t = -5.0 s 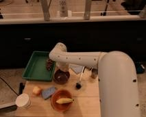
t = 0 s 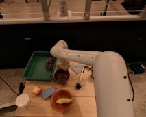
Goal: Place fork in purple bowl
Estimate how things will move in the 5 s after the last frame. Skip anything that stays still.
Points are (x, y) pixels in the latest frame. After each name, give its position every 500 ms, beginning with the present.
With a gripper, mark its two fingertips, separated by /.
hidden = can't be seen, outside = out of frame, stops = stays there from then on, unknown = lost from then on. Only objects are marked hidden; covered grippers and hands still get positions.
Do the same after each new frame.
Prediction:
metal fork: (66, 70) (66, 70) (65, 71) (65, 71) (65, 71) (64, 72) (64, 74) (63, 74) (63, 74) (62, 73) (61, 74)
robot's right gripper: (67, 71)/(66, 71) (67, 71)/(66, 71) (67, 71)/(66, 71) (67, 71)/(66, 71) (66, 70)/(65, 71) (64, 70)/(63, 71) (63, 71)/(61, 72) (63, 72)/(60, 73) (67, 69)/(56, 75) (67, 68)/(54, 76) (67, 68)/(54, 75)

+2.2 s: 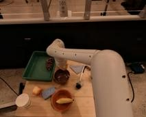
metal fork: (65, 71) (64, 73) (63, 74) (63, 74) (63, 74) (62, 74) stops
robot's right gripper: (65, 70)/(64, 71) (64, 71)/(62, 72) (62, 71)/(61, 72) (64, 71)/(58, 74) (68, 69)/(54, 76) stops

